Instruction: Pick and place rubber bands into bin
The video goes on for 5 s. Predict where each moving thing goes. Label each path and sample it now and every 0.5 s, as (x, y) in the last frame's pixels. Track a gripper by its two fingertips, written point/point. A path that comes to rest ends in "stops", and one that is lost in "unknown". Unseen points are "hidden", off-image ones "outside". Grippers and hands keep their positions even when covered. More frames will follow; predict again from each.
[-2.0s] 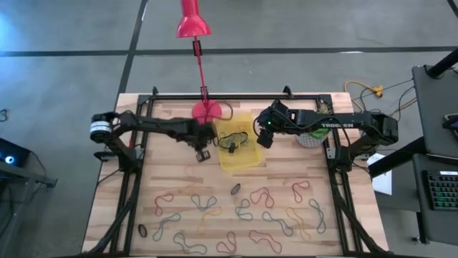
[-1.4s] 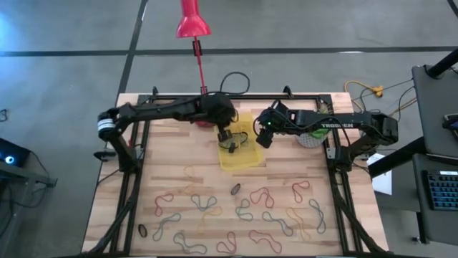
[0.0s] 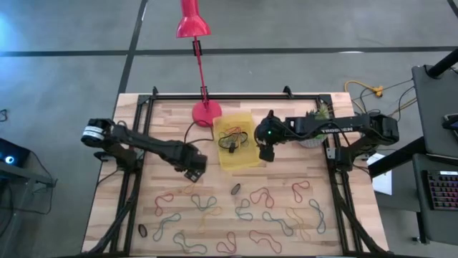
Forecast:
yellow rubber band: (187, 181) (187, 180) (191, 177) (198, 172) (216, 158) (232, 143) (235, 140) stops
robot's left gripper: (180, 164)/(188, 170) (183, 166)/(190, 173) (189, 167)/(191, 170) (196, 165)/(196, 166) (221, 150)/(221, 150) (233, 127)/(233, 127) (232, 134)/(234, 139) (212, 151)/(215, 161) (202, 161)/(206, 171) stops
robot's right gripper: (257, 146)/(258, 137) (255, 162)/(257, 153) (254, 165)/(258, 156) (254, 161)/(258, 152) (255, 158)/(259, 149) (262, 159)/(265, 150) (264, 172)/(265, 162) (245, 190)/(242, 181) (240, 195)/(237, 185) (238, 189)/(237, 185) (237, 173)/(237, 173)

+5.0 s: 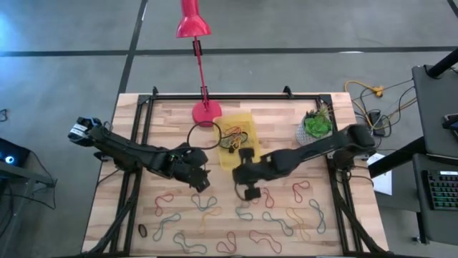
red rubber band: (300, 191) (300, 191) (300, 191) hidden hidden hidden hidden (283, 197) hidden hidden hidden
robot's right gripper: (237, 173)/(237, 173) (239, 141)/(240, 138) (264, 172)/(261, 163) (298, 187)/(296, 178) (296, 188)/(294, 179) (297, 188)/(296, 185) (293, 189)/(293, 189) (260, 165)/(260, 165) (285, 191)/(284, 187) (281, 207)/(279, 197) (280, 204)/(279, 198)

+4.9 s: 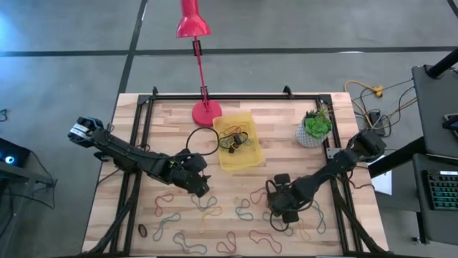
red rubber band: hidden hidden (266, 191) (255, 168) (246, 150) stops
teal rubber band: (204, 203) (204, 203) (204, 203) (204, 203) (204, 203) (204, 203) (204, 203) (206, 200) (211, 195) stops
robot's left gripper: (206, 167)/(211, 175) (206, 167)/(211, 176) (206, 167)/(211, 175) (206, 167)/(211, 176) (203, 174)/(207, 184) (199, 206)/(196, 217) (200, 204)/(198, 213) (203, 196)/(202, 201) (206, 193)/(206, 193) (212, 178)/(212, 178) (204, 179)/(204, 183)
robot's right gripper: (280, 204)/(279, 196) (280, 202)/(280, 201) (260, 185)/(260, 185) (243, 143)/(243, 143) (244, 158)/(245, 152) (254, 184)/(251, 175) (255, 185)/(254, 176) (254, 185)/(253, 175) (253, 181)/(253, 171) stops

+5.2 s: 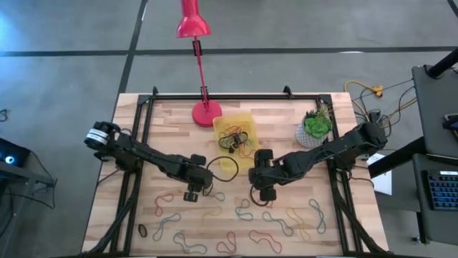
teal rubber band: (213, 193) (213, 192) (213, 191) (213, 191) (213, 191) (213, 191) (220, 168) (237, 144) (241, 136) stops
robot's left gripper: (204, 179)/(202, 185) (199, 180)/(198, 183) (201, 182)/(200, 184) (205, 177)/(205, 179) (203, 178)/(202, 182) (203, 181)/(203, 181) (223, 157)/(223, 157) (235, 129)/(236, 130) (208, 165)/(209, 172) (171, 190)/(174, 196) (158, 194)/(162, 199)
robot's right gripper: (256, 180)/(255, 170) (257, 180)/(257, 170) (258, 180)/(257, 170) (259, 180)/(258, 170) (261, 180)/(261, 170) (261, 180)/(260, 170) (261, 180)/(261, 170) (267, 180)/(267, 170) (267, 181)/(268, 171) (264, 182)/(264, 172) (263, 182)/(263, 172)

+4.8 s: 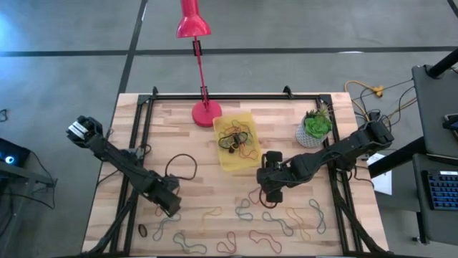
red rubber band: (163, 204) (163, 204) (164, 204) (192, 188) (229, 148) (229, 150) (228, 152) stops
blue rubber band: (318, 216) (318, 216) (318, 216) (318, 216) (318, 216) (318, 216) (318, 216) (318, 216) (318, 216) hidden (274, 164)
robot's left gripper: (164, 200)/(168, 204) (156, 194)/(159, 199) (157, 200)/(158, 203) (196, 188)/(196, 188) (231, 136)/(231, 136) (236, 137)/(239, 143) (231, 156)/(233, 165) (219, 164)/(223, 171) (217, 166)/(222, 173) (212, 161)/(214, 170) (201, 164)/(204, 171)
robot's right gripper: (263, 182)/(263, 172) (262, 182)/(263, 173) (262, 182)/(262, 172) (262, 183)/(263, 173) (276, 191)/(277, 182) (292, 206)/(293, 196) (310, 214)/(313, 205) (322, 215)/(329, 210) (316, 212)/(323, 208) (303, 206)/(303, 206) (261, 149)/(261, 149)

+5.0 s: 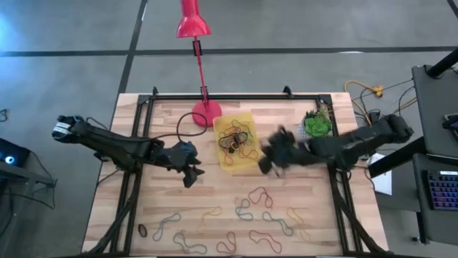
blue rubber band: (274, 164) (241, 151) stops
small black rubber band: (142, 230) (142, 230) (142, 230) (142, 230) (142, 230) hidden hidden hidden hidden (150, 174) (152, 175)
robot's left gripper: (201, 164)/(204, 171) (192, 187)/(195, 193) (196, 199)/(198, 206) (165, 208)/(168, 216) (144, 231)/(149, 239) (142, 235)/(149, 240) (144, 230)/(151, 235) (148, 225)/(148, 225) (200, 163)/(200, 163) (161, 168)/(161, 169) (149, 169)/(153, 178)
robot's right gripper: (261, 149)/(261, 149) (251, 150)/(253, 145) (279, 201)/(280, 188) (286, 211)/(288, 199) (281, 203)/(281, 191) (278, 197)/(278, 186) (277, 197)/(278, 186) (277, 197)/(278, 186) (276, 197)/(279, 186) (273, 192)/(277, 182) (273, 191)/(276, 180)

